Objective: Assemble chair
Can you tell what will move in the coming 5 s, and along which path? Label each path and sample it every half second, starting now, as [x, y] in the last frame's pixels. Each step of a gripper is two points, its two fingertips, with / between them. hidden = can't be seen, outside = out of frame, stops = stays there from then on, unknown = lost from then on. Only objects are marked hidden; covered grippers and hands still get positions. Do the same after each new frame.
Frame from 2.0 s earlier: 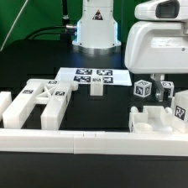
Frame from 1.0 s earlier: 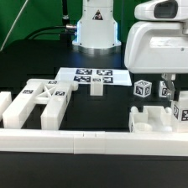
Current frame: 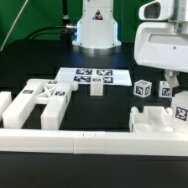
gripper: [180, 97]/outside [186, 96]/outside [179, 95]/outside [172, 95]/outside [163, 98]/outside [167, 100]/outside [178, 100]/outside [178, 99]/outside [182, 96]/outside [183, 96]/outside [171, 93]/outside

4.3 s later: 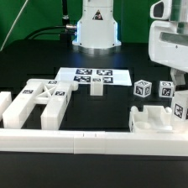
white chair leg: [182, 111] [181, 111] [181, 112] [181, 112] [181, 112] [181, 112] [179, 110] [178, 110] stops
gripper: [184, 96]/outside [176, 93]/outside [166, 94]/outside [167, 96]/outside [168, 99]/outside [176, 99]/outside [175, 98]/outside [167, 93]/[184, 98] [158, 78]/outside [144, 55]/[184, 59] [142, 56]/[181, 59]

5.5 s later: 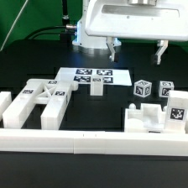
gripper: [118, 62]/[151, 64] [103, 64]/[133, 67] [88, 72]/[117, 73] [90, 72]/[119, 72] [85, 73]/[113, 73] [79, 74]/[107, 75] [78, 77]/[106, 78] [81, 79]/[109, 82] [85, 84]/[113, 87] [84, 85]/[111, 87] [88, 87]/[106, 88]

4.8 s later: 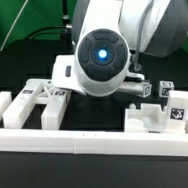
white chair leg: hidden hidden hidden [85, 72] [92, 72] [102, 74] [111, 80] [119, 85] [136, 90] [144, 95] [141, 99]
gripper: [84, 86]/[109, 89] [90, 87]/[102, 88] [81, 79]/[94, 80] [77, 68]/[91, 68] [85, 69]/[99, 69] [88, 73]/[104, 74] [98, 68]/[116, 69] [101, 73]/[119, 74] [133, 80]/[152, 81] [137, 84]/[155, 85] [132, 88]/[150, 88]

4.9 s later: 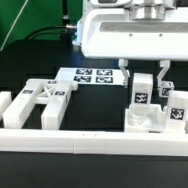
white chair seat: [155, 119] [155, 119] [156, 119] [157, 119] [157, 119] [157, 119] [157, 119] [157, 119] [156, 119] [156, 119] [149, 119]
white chair leg: [177, 111] [177, 111] [177, 110] [179, 110] [179, 110] [179, 110] [179, 110] [179, 110] [179, 110] [178, 110] [171, 111]
white chair leg: [142, 98] [139, 101] [138, 103] [140, 104] [140, 104] [140, 104] [140, 104] [140, 104] [139, 104] [138, 103] [133, 101]
gripper: [133, 87]/[151, 88] [130, 90]/[148, 91] [131, 95]/[149, 96] [127, 95]/[155, 97] [116, 94]/[156, 97] [113, 83]/[154, 85] [115, 83]/[155, 85] [115, 84]/[154, 87] [127, 88]/[153, 90] [131, 88]/[149, 90] [128, 84]/[143, 90]

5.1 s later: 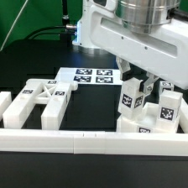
white chair seat: [148, 119] [147, 118] [155, 118] [158, 118] [158, 118] [158, 118] [158, 118] [158, 118] [157, 118] [156, 118] [155, 120]
white chair leg: [169, 111] [167, 111] [177, 108] [180, 106] [180, 106] [180, 106] [180, 106] [180, 106] [179, 105] stops
white chair leg: [132, 101] [132, 100] [141, 100] [146, 102] [146, 103] [146, 103] [146, 103] [146, 103] [142, 103] [139, 104] [141, 105]
gripper: [130, 83]/[143, 90] [130, 82]/[139, 90] [143, 82]/[145, 90] [152, 84]/[151, 90] [148, 80]/[157, 96] [140, 80]/[166, 96] [134, 81]/[170, 94] [129, 84]/[168, 93] [134, 87]/[152, 91] [133, 86]/[150, 90] [136, 87]/[150, 92]

